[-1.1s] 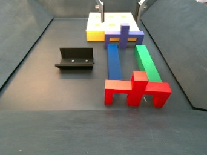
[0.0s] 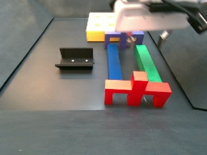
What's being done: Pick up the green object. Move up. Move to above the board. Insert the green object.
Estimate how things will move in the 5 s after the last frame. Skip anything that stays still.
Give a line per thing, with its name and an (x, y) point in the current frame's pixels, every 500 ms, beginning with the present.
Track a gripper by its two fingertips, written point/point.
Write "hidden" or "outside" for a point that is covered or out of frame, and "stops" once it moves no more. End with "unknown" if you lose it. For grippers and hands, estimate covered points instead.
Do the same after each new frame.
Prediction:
green bar: (147, 66) (147, 66) (147, 66) (148, 66) (148, 66) (147, 65) (146, 63) (151, 53) (164, 17) hidden hidden
gripper: (131, 49)/(157, 47) (131, 58)/(155, 58) (137, 61)/(161, 61) (135, 67)/(158, 67) (141, 67)/(151, 67) (140, 65)/(150, 65) (139, 63)/(149, 63) (142, 53)/(153, 54) (152, 17)/(166, 18) outside outside

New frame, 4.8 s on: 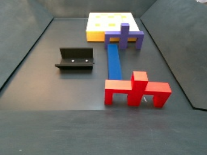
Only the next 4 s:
green bar: hidden hidden hidden hidden hidden hidden (119, 5) (119, 11) (120, 17)
gripper: outside outside outside outside outside outside (114, 3)/(122, 3) (115, 11)/(123, 11) (115, 17)/(122, 17)

